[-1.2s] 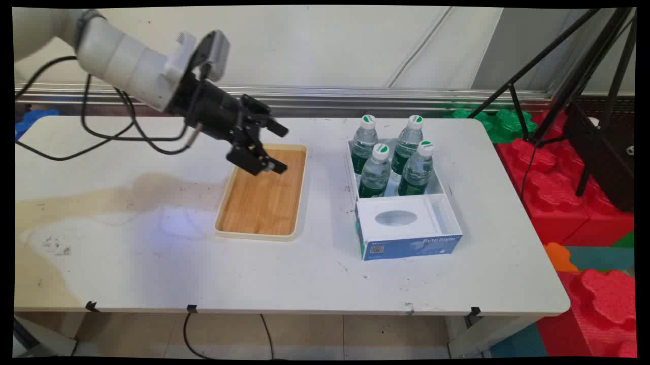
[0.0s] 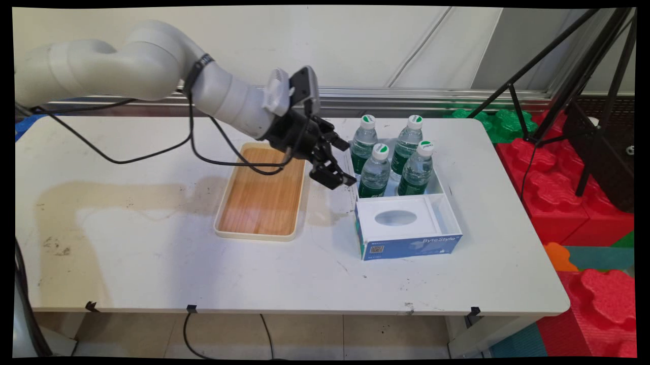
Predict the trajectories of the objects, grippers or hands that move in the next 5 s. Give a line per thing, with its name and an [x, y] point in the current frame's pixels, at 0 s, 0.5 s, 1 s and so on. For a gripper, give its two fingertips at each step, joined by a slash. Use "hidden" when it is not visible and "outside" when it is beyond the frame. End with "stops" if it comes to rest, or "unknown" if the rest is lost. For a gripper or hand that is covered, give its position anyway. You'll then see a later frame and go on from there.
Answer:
clear water bottle with green label: [375, 177] [375, 177] [375, 177] [377, 175] [379, 170] [375, 160] [361, 144] [337, 134] [304, 129] [287, 126] [278, 125]
black robot gripper: [354, 181]/[348, 146] [369, 185]/[362, 151] [380, 184]/[371, 156] [386, 180]/[377, 159] [388, 173]/[379, 153] [384, 162]/[375, 143] [370, 148]/[362, 128] [345, 138]/[339, 117] [311, 131]/[307, 111] [293, 127]/[290, 108] [284, 126]/[282, 107]

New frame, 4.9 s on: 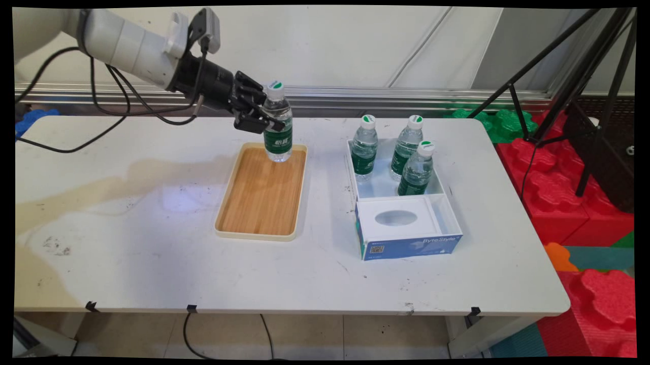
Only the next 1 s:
clear water bottle with green label: [277, 124] [279, 131] [281, 137]
black robot gripper: [283, 125]/[281, 106] [286, 132]/[283, 114] [287, 138]/[284, 121]

